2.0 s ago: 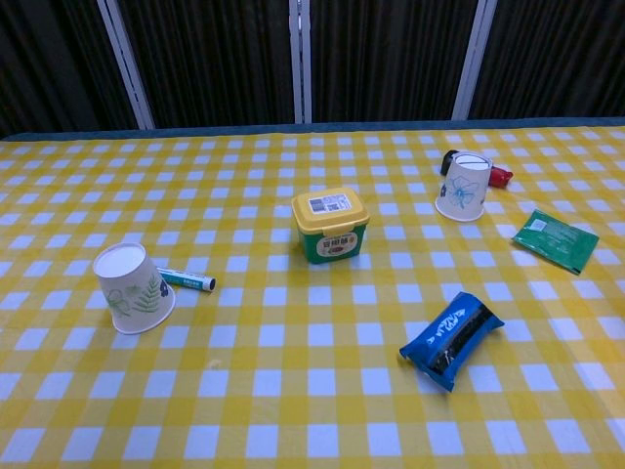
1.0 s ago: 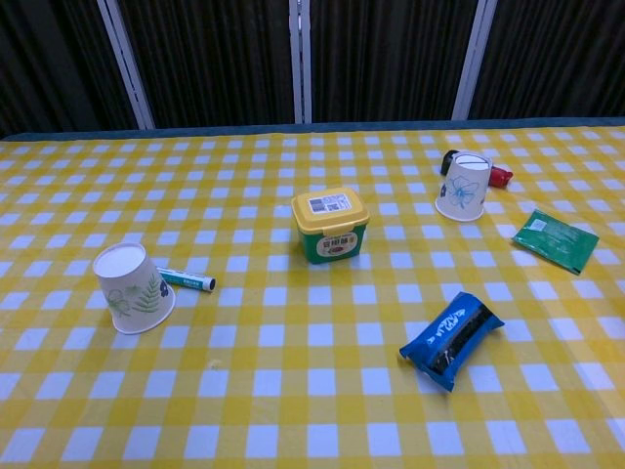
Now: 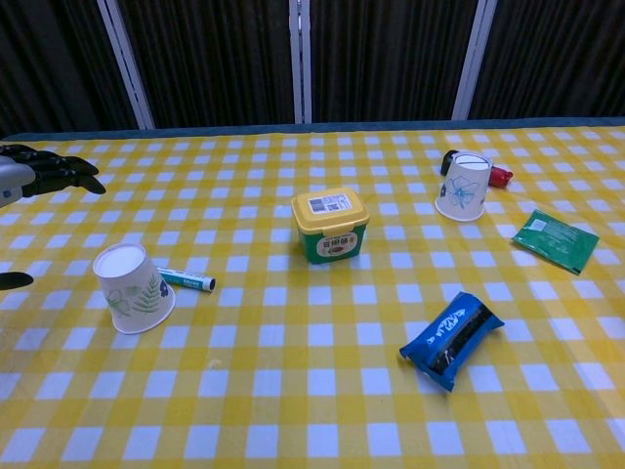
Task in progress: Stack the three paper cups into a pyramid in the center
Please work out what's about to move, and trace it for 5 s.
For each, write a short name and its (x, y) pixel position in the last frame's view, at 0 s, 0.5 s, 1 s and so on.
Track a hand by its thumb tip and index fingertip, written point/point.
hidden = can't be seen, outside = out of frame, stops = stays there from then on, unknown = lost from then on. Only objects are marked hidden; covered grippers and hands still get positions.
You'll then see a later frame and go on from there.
white paper cup with green leaf print: (134, 289) (134, 289) (132, 291) (178, 270) (260, 267) (317, 278) (298, 290) (281, 304) stops
left robot hand: (32, 279)/(104, 191) (82, 284)/(136, 227) (101, 290)/(138, 251) (146, 269)/(182, 228) (231, 263)/(266, 222) (293, 275)/(326, 235) (275, 285)/(309, 245) (252, 290)/(296, 238) (216, 266)/(280, 170) outside outside

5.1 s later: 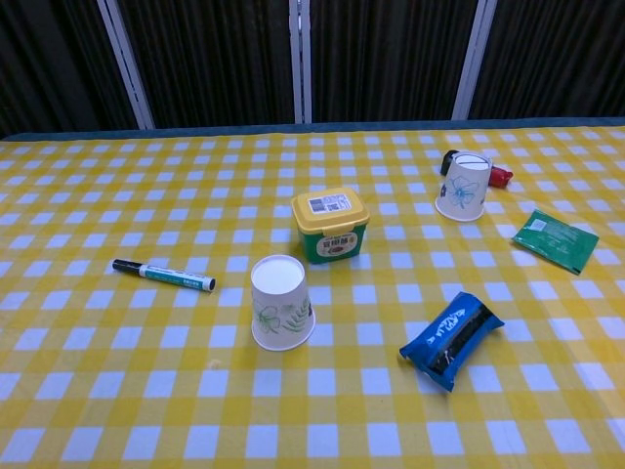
white paper cup with blue flower print: hidden hidden hidden hidden (494, 209) (409, 249) (369, 278) (363, 291) (358, 301) (349, 301) (343, 300)
right robot hand: outside outside outside outside (544, 200)/(506, 153) (453, 243)/(420, 196) (407, 273)/(378, 228) (397, 287)/(370, 243) (392, 298)/(364, 254) (382, 299)/(355, 255) (386, 291)/(354, 232)

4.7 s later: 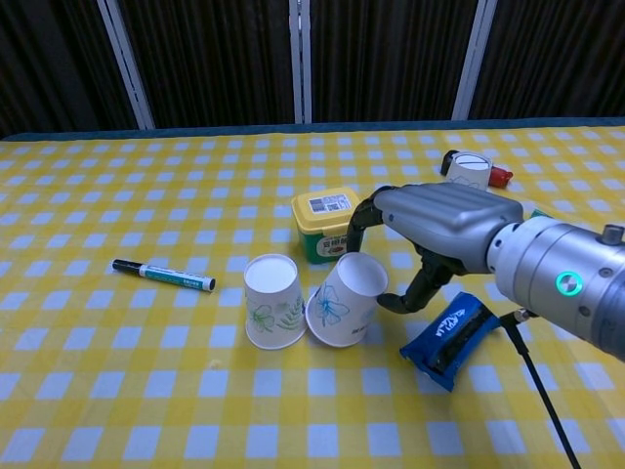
blue flower paper cup with black-marked base: (464, 188) (464, 188) (464, 188) (464, 188) (464, 188) (464, 188) (458, 179) (432, 145) (380, 152) (334, 196) (311, 231)
right robot hand: (377, 299)/(352, 255) (392, 286)/(355, 217) (445, 224)/(408, 158) (479, 184)/(449, 130) (484, 177)/(461, 131) (476, 180)/(458, 150) (468, 172)/(453, 147) (446, 140)/(429, 105) (401, 145)/(372, 100) (355, 190)/(318, 143) (330, 228)/(295, 182)

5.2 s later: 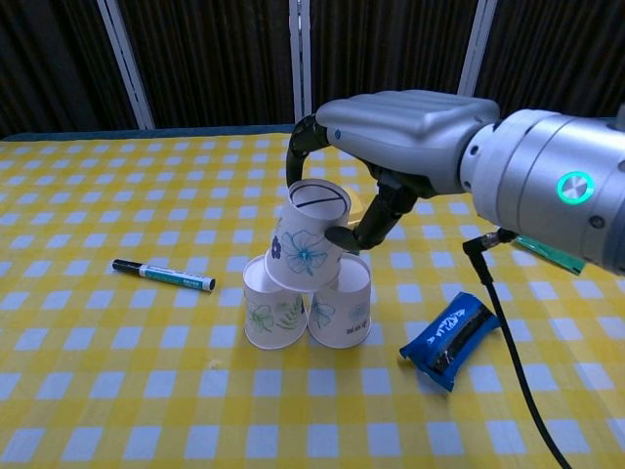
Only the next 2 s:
blue flower paper cup with black-marked base: (308, 236) (322, 240) stops
right robot hand: (325, 234)/(293, 189) (337, 241)/(299, 190) (345, 242)/(300, 171) (399, 207)/(346, 123) outside

